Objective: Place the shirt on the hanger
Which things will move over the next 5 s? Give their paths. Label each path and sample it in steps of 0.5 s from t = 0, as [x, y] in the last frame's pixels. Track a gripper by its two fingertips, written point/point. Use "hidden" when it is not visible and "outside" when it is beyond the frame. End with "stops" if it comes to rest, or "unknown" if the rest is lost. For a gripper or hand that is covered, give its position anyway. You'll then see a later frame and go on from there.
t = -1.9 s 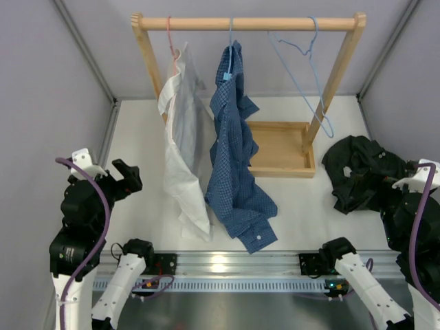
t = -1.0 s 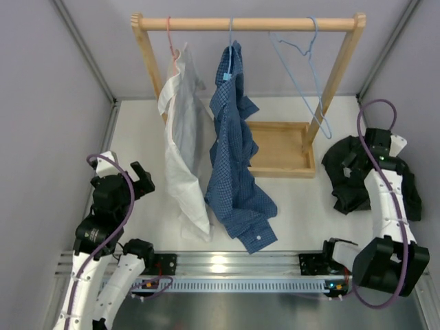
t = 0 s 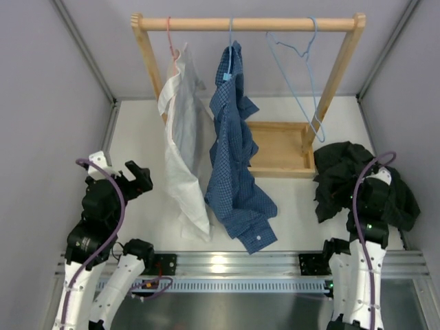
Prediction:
black pinstriped shirt: [363, 184] [337, 199] [335, 201] [336, 198] [329, 192] [311, 194] [302, 202] [301, 205] [301, 205] [301, 205] [305, 205]
robot's left gripper: [122, 177]/[148, 168] [116, 160]/[142, 152] [122, 161]/[148, 154] [128, 165]/[155, 161] [130, 163]/[156, 161] [164, 152]/[182, 169] [183, 154]/[197, 167] [184, 158]/[198, 169] [192, 162]/[205, 173] [197, 146]/[207, 159] [259, 172]/[276, 188]
robot's right gripper: [332, 186]/[332, 186] [289, 205]/[303, 210] [315, 177]/[339, 186] [332, 174]/[355, 186] [326, 174]/[326, 174] [272, 180]/[272, 180] [251, 229]/[260, 218] [269, 217]/[278, 210] [267, 208]/[284, 197] [278, 198]/[278, 198] [310, 185]/[310, 185]

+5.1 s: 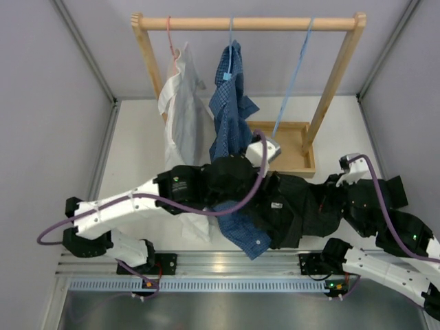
robot's left gripper: [262, 176]/[280, 193] [250, 193]/[267, 205] [257, 204]/[257, 204] [258, 176]/[258, 176] [261, 182]/[261, 182] [260, 182]/[266, 187] [263, 182]/[265, 184] [250, 180]/[250, 180] [252, 186]/[252, 186] stops
robot's right gripper: [311, 186]/[311, 186] [321, 185]/[321, 185] [325, 182]/[325, 182] [291, 180]/[308, 173] [266, 194]/[271, 189] [273, 179]/[273, 179] [276, 177]/[276, 177] [278, 176]/[289, 171] [291, 107]/[316, 107] [295, 99]/[300, 99] [302, 114]/[302, 114]

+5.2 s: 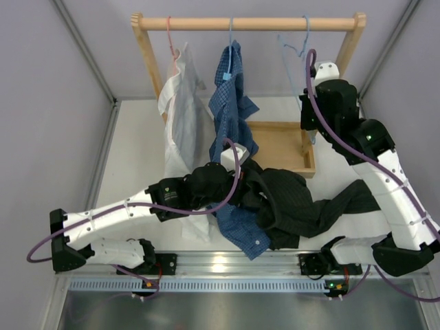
black pinstriped shirt: [299, 204] [297, 198] [294, 192] [293, 188] [293, 189] [293, 190] [299, 200] [298, 207] [291, 203] [289, 195] [291, 185]
light blue wire hanger: [301, 79] [319, 111] [336, 143] [332, 173] [320, 185] [324, 183] [318, 196] [313, 203] [304, 197] [303, 187] [312, 182]
robot's left gripper: [250, 187]/[250, 187] [252, 183]/[252, 183] [268, 152]/[268, 152] [271, 138]/[271, 138] [272, 145]/[272, 145] [272, 146]/[272, 146] [290, 194]/[290, 194] [286, 184]/[286, 184] [293, 193]/[293, 193] [301, 179]/[301, 179] [304, 167]/[320, 205]
robot's right gripper: [303, 112]/[303, 112] [311, 91]/[311, 91] [345, 166]/[345, 166] [333, 209]/[333, 209] [330, 209]/[330, 209] [333, 205]/[333, 205] [322, 215]/[322, 215] [339, 232]/[339, 232] [305, 208]/[305, 208] [310, 203]/[310, 203] [315, 200]/[315, 200]

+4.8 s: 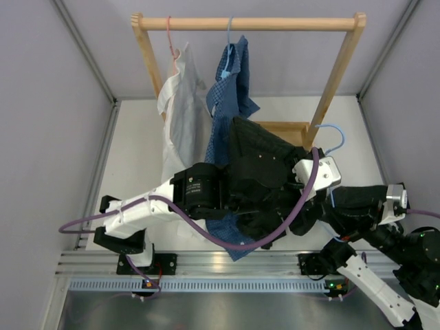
black pinstriped shirt: [291, 186] [291, 185] [292, 192] [292, 201] [290, 204] [283, 201] [278, 195] [279, 196] [281, 201] [283, 201] [286, 204]
light blue wire hanger: [313, 182] [311, 182] [311, 193] [303, 200] [302, 197] [300, 185] [297, 168] [296, 168] [291, 173] stops
robot's left gripper: [310, 178]/[323, 211] [283, 122]/[300, 158] [297, 142]/[289, 177] [308, 174]/[298, 198] [300, 193]/[300, 194] [291, 166]/[292, 167] [291, 155]/[292, 155] [289, 154]/[289, 155] [272, 164]/[273, 165] [271, 162]/[271, 163] [267, 161]/[268, 162]
robot's right gripper: [316, 204]/[316, 204] [314, 201]/[314, 201] [318, 216]/[318, 216] [315, 222]/[315, 222] [314, 222]/[314, 222] [336, 215]/[346, 203] [311, 199]/[315, 198] [316, 191]/[316, 191] [339, 180]/[339, 180] [348, 168]/[348, 168] [355, 160]/[355, 160]

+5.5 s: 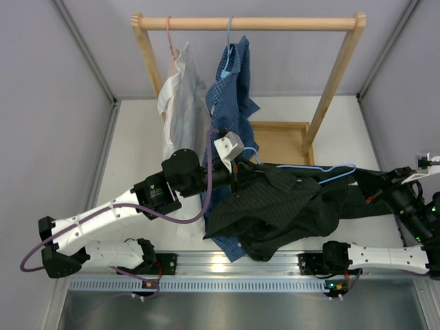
black pinstriped shirt: [289, 206] [284, 202] [279, 197] [280, 199] [282, 213] [283, 220] [284, 220] [289, 216] [295, 211] [292, 205] [305, 197]
light blue wire hanger: [292, 177] [286, 169] [278, 160] [282, 166] [291, 195] [294, 208] [297, 208] [307, 204] [321, 199] [325, 184] [343, 169]
robot's left gripper: [266, 171]/[267, 172] [260, 174]/[260, 174] [268, 169]/[269, 169] [284, 147]/[284, 148] [294, 186]/[294, 187] [293, 203]/[293, 204] [295, 185]/[292, 211] [221, 155]/[236, 170] [235, 180]/[235, 180] [208, 175]/[208, 175] [215, 181]/[233, 192]
robot's right gripper: [354, 169]/[354, 169] [348, 158]/[348, 158] [317, 163]/[317, 163] [296, 183]/[307, 180] [300, 182]/[313, 172] [293, 177]/[296, 173] [290, 175]/[290, 175] [315, 166]/[315, 166] [325, 160]/[325, 160] [344, 153]/[344, 153] [364, 140]/[364, 140]

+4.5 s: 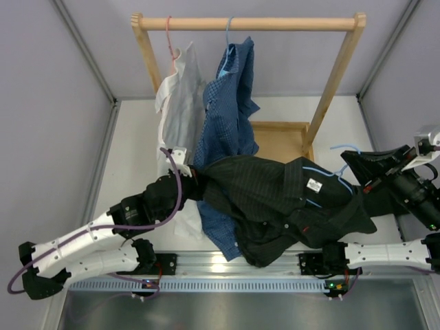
black pinstriped shirt: [291, 205] [306, 197] [301, 204] [300, 212] [296, 216] [287, 218] [283, 221] [283, 221] [285, 221] [288, 216] [297, 206]
light blue wire hanger: [325, 183] [344, 169] [334, 178] [322, 186] [317, 191] [308, 197] [305, 199] [303, 201] [302, 201] [306, 190] [318, 171]
robot's left gripper: [209, 176]/[209, 176] [220, 181]/[236, 194] [290, 134]/[301, 168] [296, 160]/[291, 180] [293, 184]/[293, 185] [285, 190]/[285, 191] [280, 191]/[280, 191] [278, 193]/[278, 194] [279, 194]/[279, 194] [281, 187]/[281, 187] [276, 130]/[286, 155]
robot's right gripper: [344, 153]/[344, 153] [369, 138]/[369, 138] [345, 152]/[345, 152] [332, 164]/[332, 164] [324, 166]/[324, 166] [345, 198]/[353, 179] [325, 232]/[328, 211] [334, 240]/[334, 219] [322, 227]/[322, 222] [320, 211]/[320, 211] [338, 182]/[338, 182]

